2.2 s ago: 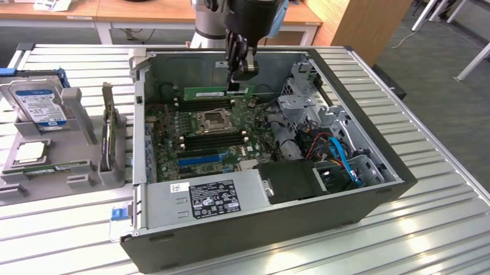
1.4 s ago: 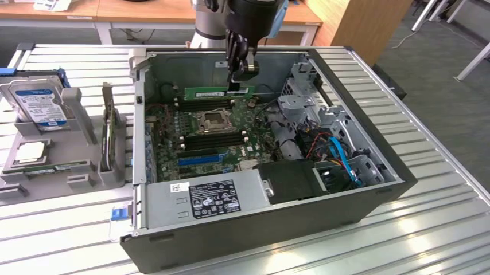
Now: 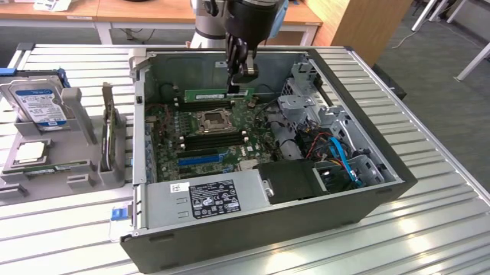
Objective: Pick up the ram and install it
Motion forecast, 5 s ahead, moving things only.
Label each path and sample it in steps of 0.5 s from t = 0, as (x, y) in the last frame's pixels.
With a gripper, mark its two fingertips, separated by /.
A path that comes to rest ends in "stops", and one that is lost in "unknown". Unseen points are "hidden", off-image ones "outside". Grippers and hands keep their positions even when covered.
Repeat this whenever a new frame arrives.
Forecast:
green RAM module: (220, 95) (219, 96) (219, 98) (218, 99) (218, 102) (218, 105) (217, 108) (217, 110) (217, 112) stops
black robot gripper: (234, 93)/(234, 90) (233, 94)/(233, 91) (233, 96)/(233, 93) (233, 97)/(233, 94) (232, 100)/(232, 97) (232, 103)/(232, 100) (231, 106)/(231, 103) (231, 108)/(231, 105) (230, 110)/(230, 107) stops

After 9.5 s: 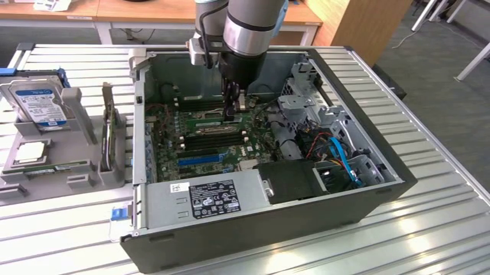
green RAM module: (216, 123) (216, 124) (216, 125) (216, 125) (217, 126) (217, 127) (217, 129) (217, 131) stops

